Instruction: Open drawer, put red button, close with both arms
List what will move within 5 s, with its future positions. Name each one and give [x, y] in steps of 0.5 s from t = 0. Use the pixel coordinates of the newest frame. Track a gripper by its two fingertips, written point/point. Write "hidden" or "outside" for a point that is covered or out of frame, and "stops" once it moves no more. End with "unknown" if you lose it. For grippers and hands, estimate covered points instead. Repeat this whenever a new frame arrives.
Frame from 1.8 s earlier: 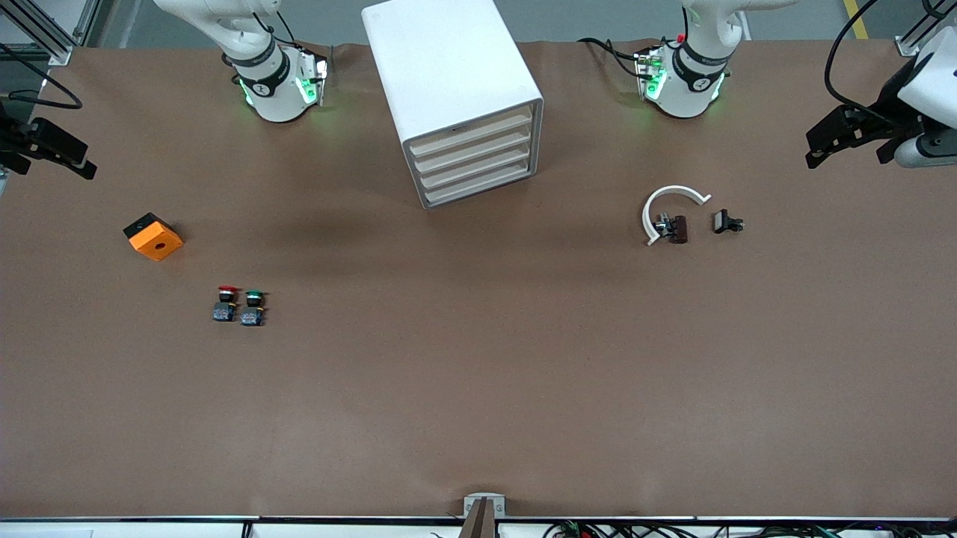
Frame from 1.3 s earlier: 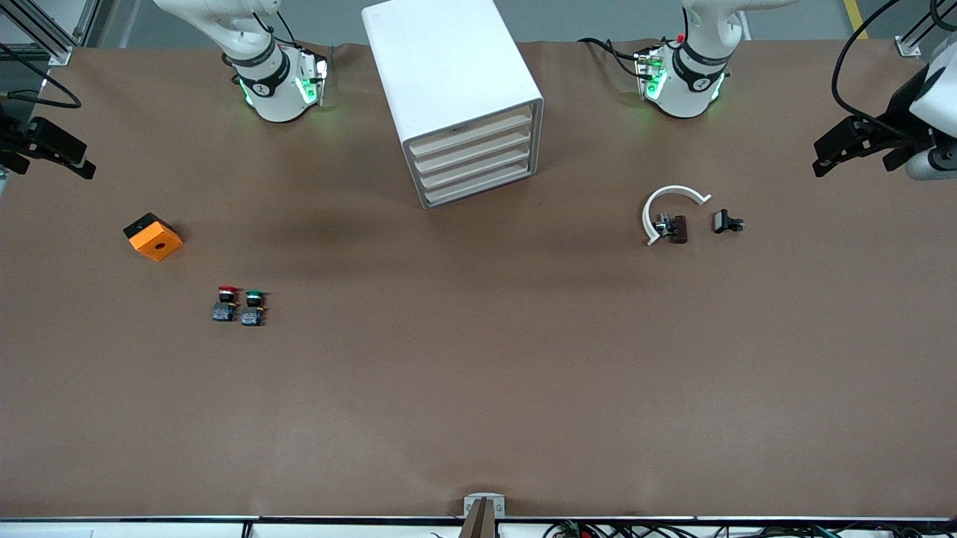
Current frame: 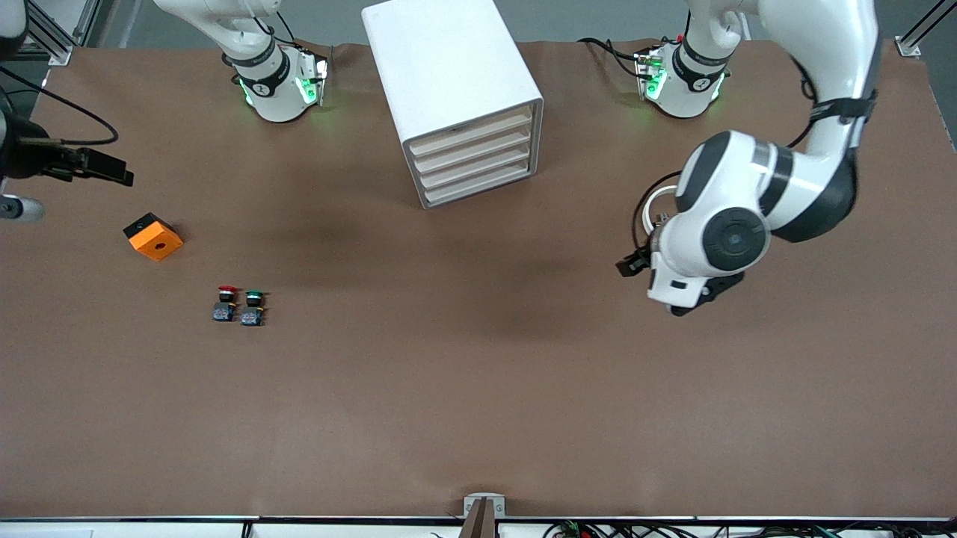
red push button: [224, 303] [224, 303] [224, 303] [224, 303] [224, 303] [224, 303] [221, 300] [214, 294] [208, 287] [246, 260] [298, 226]
white cabinet drawer: [458, 93] [458, 93] [458, 93] [458, 93] [458, 93] [458, 93] [458, 93] [458, 93] [458, 93] [466, 116] [476, 147]
robot's left gripper: [628, 259]/[669, 234] [552, 245]/[575, 210] [512, 237]/[510, 200] [495, 207]/[495, 171] [487, 191]/[488, 156] [478, 177]/[477, 149] [475, 170]/[472, 149] [473, 159]/[471, 152] [473, 157]/[472, 153] [481, 176]/[480, 172] [494, 199]/[493, 195]
robot's right gripper: [75, 176]/[131, 180] [118, 219]/[168, 223] [153, 256]/[196, 261] [176, 282]/[216, 287] [187, 298]/[226, 302] [194, 304]/[231, 308] [205, 305]/[230, 308] [211, 306]/[227, 307] [201, 293]/[218, 295] [208, 266]/[227, 271] [267, 228]/[286, 237]

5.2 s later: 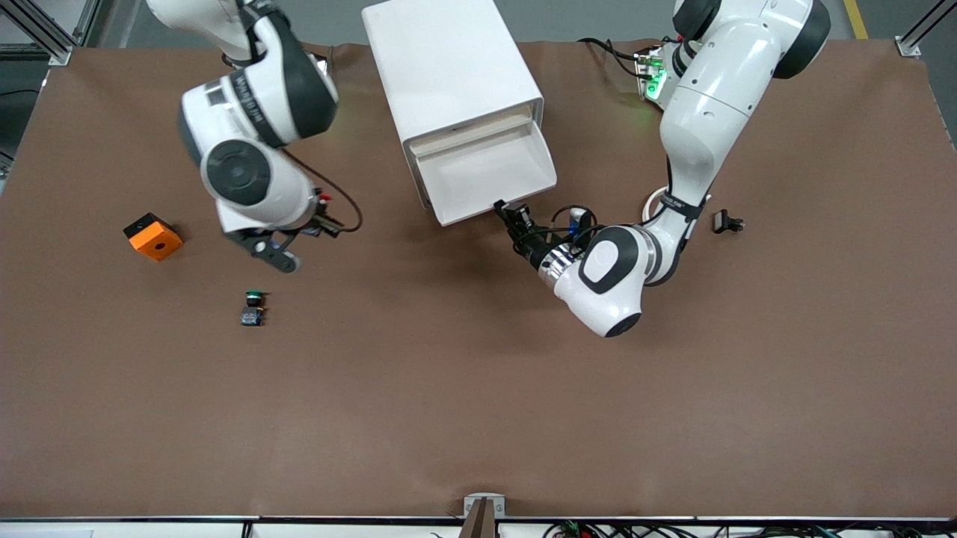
red push button: [317, 214] [398, 174] [440, 167] [460, 171] [479, 174] [483, 176] [484, 176] [484, 176] [482, 171] [476, 157] [471, 148]
white cabinet drawer: [480, 158] [481, 163] [481, 163] [481, 163] [481, 163] [481, 163] [481, 163] [481, 163] [477, 151] [467, 120] [459, 99]
robot's left gripper: [497, 206]/[496, 202] [499, 223]/[496, 205] [516, 255]/[511, 220] [578, 283]/[574, 241] [632, 303]/[641, 258] [627, 313]/[661, 279] [589, 292]/[630, 273] [536, 262]/[578, 251] [509, 242]/[549, 234] [484, 206]/[523, 197] [472, 172]/[509, 160]
robot's right gripper: [307, 212]/[325, 223] [390, 173]/[403, 188] [432, 166]/[441, 183] [471, 165]/[477, 182] [481, 165]/[487, 181] [481, 164]/[491, 190] [490, 153]/[506, 193] [432, 121]/[460, 163] [269, 129]/[318, 151] [149, 160]/[203, 163] [70, 179]/[127, 183]

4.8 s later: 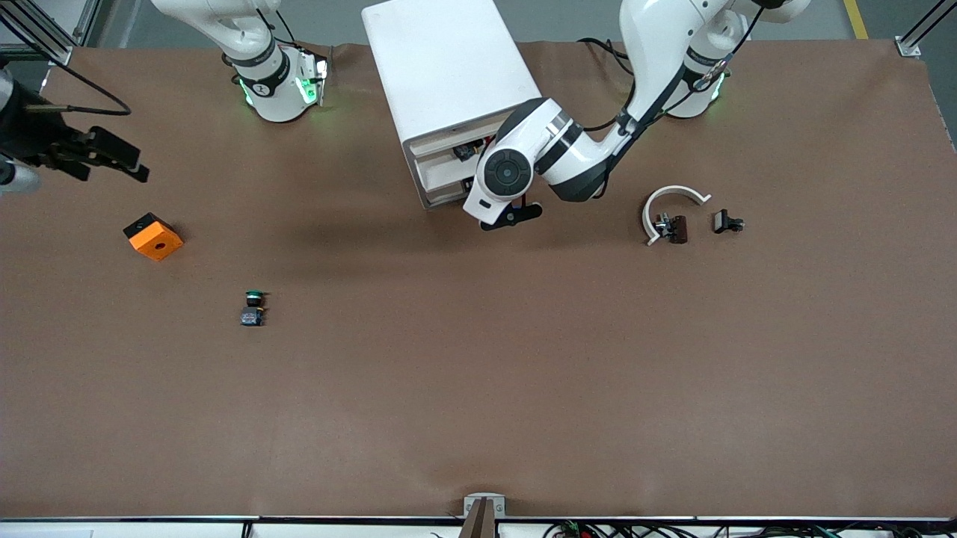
robot's left gripper: [476, 182]/[513, 171] [468, 163]/[504, 151] [473, 183]/[510, 168] [523, 258]/[559, 235] [613, 304]/[646, 272] [701, 301]/[746, 277] [776, 245]/[839, 236] [799, 213]/[867, 204] [811, 183]/[879, 172] [802, 180]/[868, 173] [802, 178]/[868, 174]
robot's right gripper: [91, 175]/[146, 176] [55, 179]/[113, 183] [36, 174]/[95, 180] stops

